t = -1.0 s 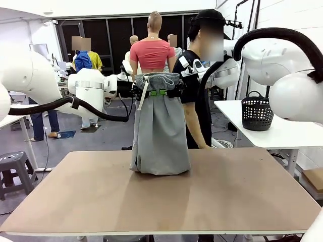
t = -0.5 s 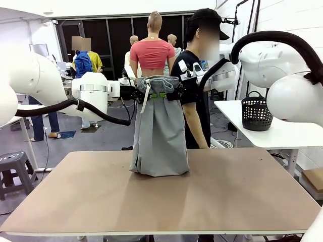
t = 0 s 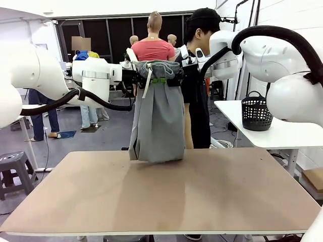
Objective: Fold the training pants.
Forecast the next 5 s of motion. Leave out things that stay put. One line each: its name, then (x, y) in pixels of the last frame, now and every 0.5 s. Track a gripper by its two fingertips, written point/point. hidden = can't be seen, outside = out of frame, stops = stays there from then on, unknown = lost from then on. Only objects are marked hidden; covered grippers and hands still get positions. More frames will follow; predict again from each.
gray training pants: (157, 112) (159, 127) (159, 141) (160, 150) (160, 154) (160, 162) (160, 169) (161, 171) (161, 172) (161, 167) (160, 166)
robot's left gripper: (158, 79)/(158, 78) (158, 98)/(158, 97) (155, 121)/(155, 120) (156, 142)/(156, 142) (156, 143)/(156, 143) (155, 154)/(155, 154) (156, 166)/(156, 166) (156, 162)/(156, 163) (156, 162)/(156, 163) (157, 154)/(156, 154) (158, 152)/(158, 152)
robot's right gripper: (159, 79)/(159, 81) (158, 98)/(158, 99) (156, 120)/(156, 120) (157, 141)/(158, 141) (158, 141)/(158, 141) (158, 151)/(159, 151) (158, 163)/(158, 163) (158, 160)/(158, 160) (158, 160)/(158, 160) (158, 153)/(158, 152) (159, 151)/(159, 151)

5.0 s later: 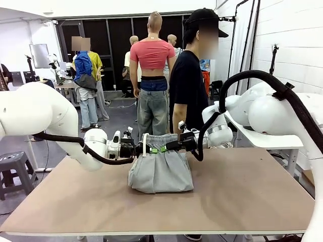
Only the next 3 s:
robot's left gripper: (158, 152)/(158, 152) (159, 158)/(159, 159) (158, 161)/(158, 162) (159, 161)/(158, 162) (153, 156)/(151, 161) (137, 145)/(133, 154) (135, 145)/(131, 154)
robot's right gripper: (159, 151)/(159, 151) (160, 157)/(160, 157) (160, 161)/(159, 160) (161, 161)/(160, 160) (171, 162)/(167, 157) (190, 153)/(184, 147) (193, 151)/(186, 145)

